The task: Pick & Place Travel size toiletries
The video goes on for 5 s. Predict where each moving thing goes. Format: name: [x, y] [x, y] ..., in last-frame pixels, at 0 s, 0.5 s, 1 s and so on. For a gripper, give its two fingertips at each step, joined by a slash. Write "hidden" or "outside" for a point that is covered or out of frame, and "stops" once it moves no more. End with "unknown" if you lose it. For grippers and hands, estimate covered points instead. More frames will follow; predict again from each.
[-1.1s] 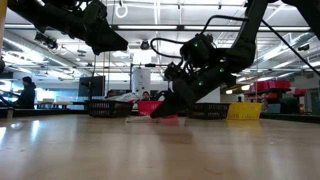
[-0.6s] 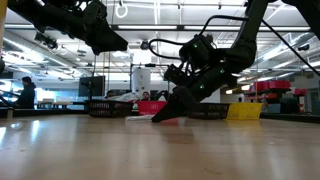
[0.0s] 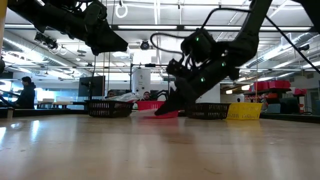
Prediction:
small clear plastic packet: [146, 113] [179, 78] [205, 97] hidden hidden hidden hidden hidden hidden hidden hidden
robot's left gripper: [127, 49]/[128, 45] [126, 50]/[128, 45] [126, 50]/[128, 45] [126, 50]/[128, 46] [126, 44]/[127, 40] [127, 38]/[128, 34] [120, 26]/[121, 22] [87, 11]/[87, 10] [83, 24]/[83, 24] [84, 29]/[84, 29] [85, 36]/[85, 36]
robot's right gripper: [156, 115]/[157, 115] [186, 73]/[189, 73] [208, 96]/[211, 96] [206, 100]/[211, 100] [186, 59]/[188, 65] [183, 33]/[183, 40] [194, 32]/[194, 39] [223, 30]/[223, 31] [247, 28]/[247, 28] [255, 38]/[255, 38] [252, 45]/[252, 45]

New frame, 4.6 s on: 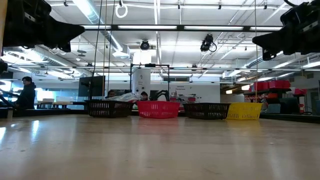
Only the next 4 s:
robot's left gripper: [84, 30]/[84, 30] [86, 37]/[86, 37] [86, 38]/[85, 37] [86, 38]/[85, 37] [86, 38]/[85, 37] [86, 38]/[85, 37] [86, 38]/[85, 37] [84, 36]/[83, 35] [80, 32]/[78, 31]

